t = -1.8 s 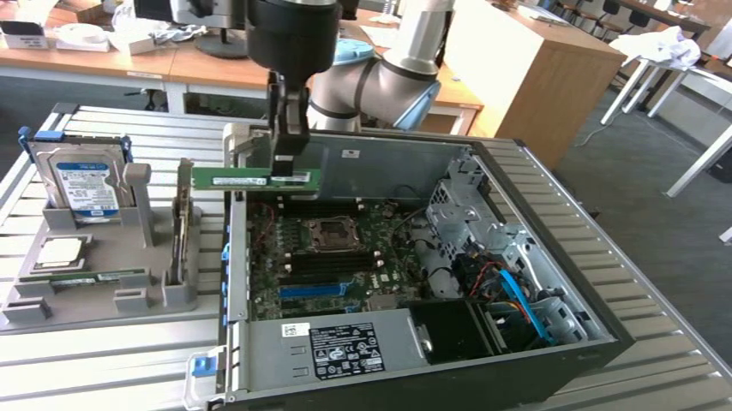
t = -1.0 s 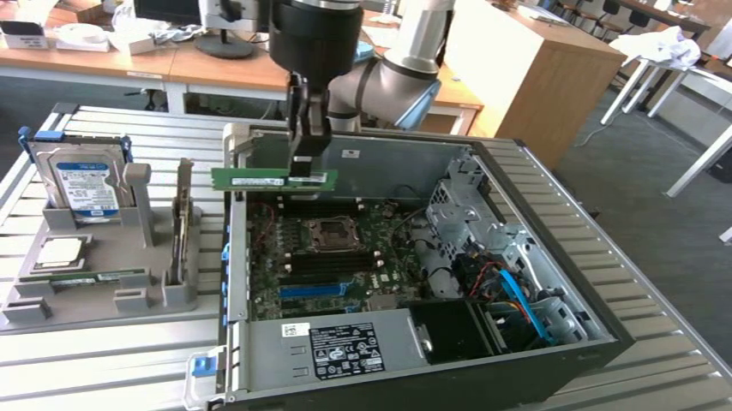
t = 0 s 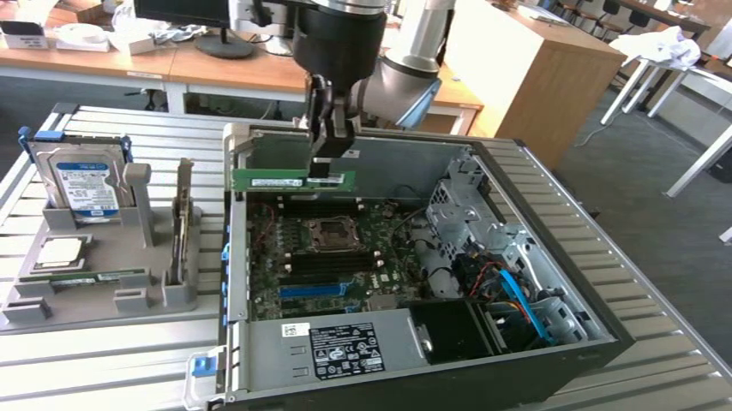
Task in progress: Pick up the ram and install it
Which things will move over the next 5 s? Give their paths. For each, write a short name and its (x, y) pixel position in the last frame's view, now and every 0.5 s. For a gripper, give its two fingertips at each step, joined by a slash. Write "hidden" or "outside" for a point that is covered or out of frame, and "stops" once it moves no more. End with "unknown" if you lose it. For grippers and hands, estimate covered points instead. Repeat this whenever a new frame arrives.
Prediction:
green RAM stick: (294, 180) (302, 180) (310, 182) (319, 182) (328, 182) (337, 183) (345, 183) (353, 184) (358, 184) (363, 185) (368, 185)
gripper: (315, 174)/(315, 175) (323, 174)/(324, 176) (332, 175)/(333, 176) (341, 176)/(341, 177) (350, 176)/(350, 177) (359, 177)/(359, 178) (368, 177)/(368, 178) (376, 178)/(376, 179) (383, 178)/(384, 180) (390, 179)/(391, 180) (392, 179)/(393, 180)

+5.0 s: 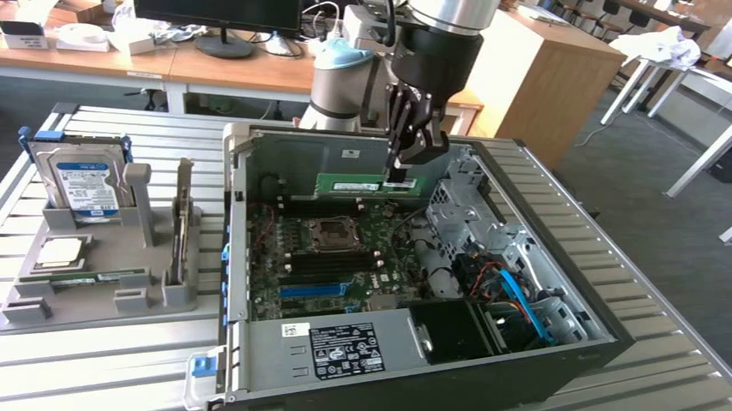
green RAM stick: (368, 185) (368, 184) (367, 183) (367, 182) (365, 180) (364, 178) (364, 176) stops
gripper: (392, 179)/(393, 180) (392, 179)/(392, 180) (391, 177)/(392, 179) (390, 176)/(391, 177) (389, 174)/(390, 176) (388, 172)/(389, 174) (387, 170)/(387, 171) (386, 167)/(386, 168) stops

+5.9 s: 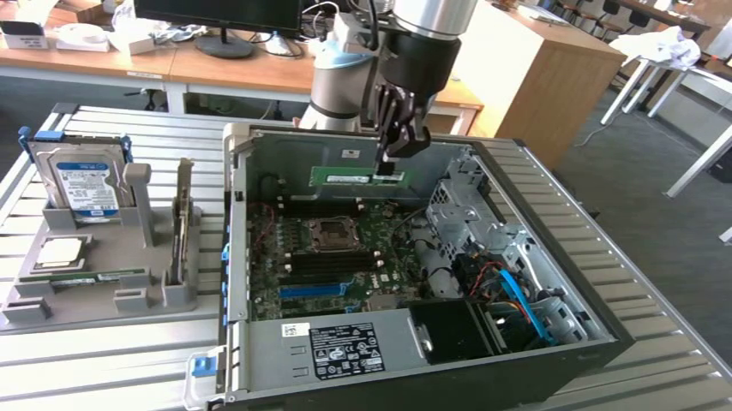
green RAM stick: (359, 177) (358, 180) (358, 184) (357, 187) (356, 190) (355, 194) (355, 196) (354, 200) (353, 203) stops
gripper: (381, 172)/(382, 173) (380, 176)/(380, 177) (379, 180)/(379, 181) (378, 183)/(378, 184) (377, 186)/(377, 187) (376, 189)/(376, 190) (375, 192)/(375, 193) (374, 195)/(375, 196) (373, 198)/(373, 199) stops

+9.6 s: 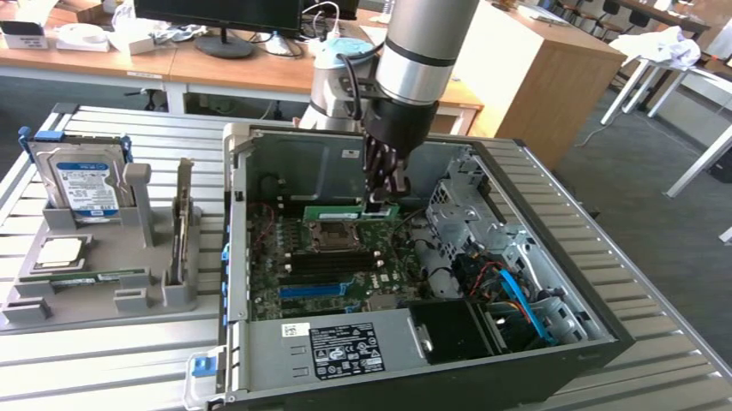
green RAM stick: (351, 213) (350, 216) (350, 218) (349, 220) (349, 222) (348, 223) (348, 226) (348, 228) stops
gripper: (369, 210)/(369, 211) (368, 212)/(369, 213) (367, 214)/(368, 215) (367, 216)/(367, 217) (366, 218)/(366, 219) (365, 220)/(365, 221) (364, 222)/(365, 223) (364, 224)/(364, 225) stops

